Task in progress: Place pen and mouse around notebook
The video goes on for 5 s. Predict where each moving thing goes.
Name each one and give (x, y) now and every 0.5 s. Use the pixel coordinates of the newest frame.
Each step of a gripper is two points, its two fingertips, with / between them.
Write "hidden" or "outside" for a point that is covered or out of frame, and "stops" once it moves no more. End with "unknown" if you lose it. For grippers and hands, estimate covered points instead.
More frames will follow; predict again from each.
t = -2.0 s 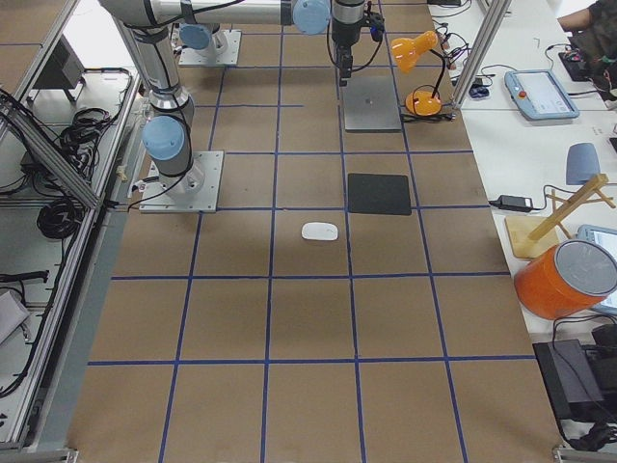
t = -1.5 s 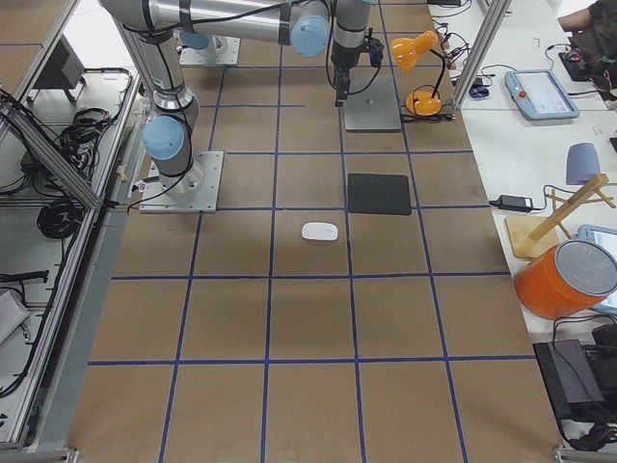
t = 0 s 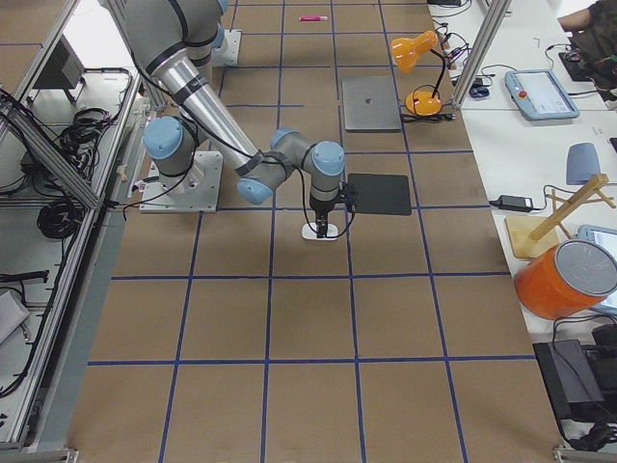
white computer mouse: (319, 231) (322, 231) (325, 230) (329, 227) (354, 208) (379, 189) stops
pink pen: (312, 18) (312, 18) (312, 18) (312, 18) (313, 17) (313, 17) (319, 13) (322, 26) (320, 56) (316, 87) (311, 102)
left gripper: outside outside outside (307, 20)/(307, 15) (307, 19)/(307, 15) (307, 19)/(307, 15) (314, 15)/(314, 11) (322, 27)/(318, 24) (324, 55)/(317, 53) (321, 84)/(312, 83) (321, 99)/(305, 96)
right gripper: (321, 238)/(321, 225) (324, 238)/(324, 224) (328, 237)/(328, 223) (332, 235)/(332, 222) (357, 216)/(357, 202) (382, 196)/(382, 183) (387, 192)/(387, 179) (386, 189)/(386, 175) (378, 166)/(378, 153) (361, 130)/(361, 118) (344, 97)/(344, 87)

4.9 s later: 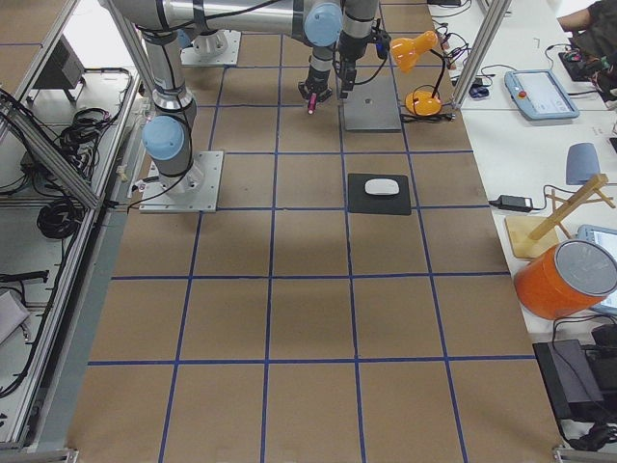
left gripper: (320, 100)/(305, 98) (323, 88)/(308, 81) (326, 75)/(311, 63) outside outside outside outside outside outside outside outside
right gripper: (343, 98)/(343, 88) (345, 90)/(345, 80) (348, 82)/(348, 72) stops

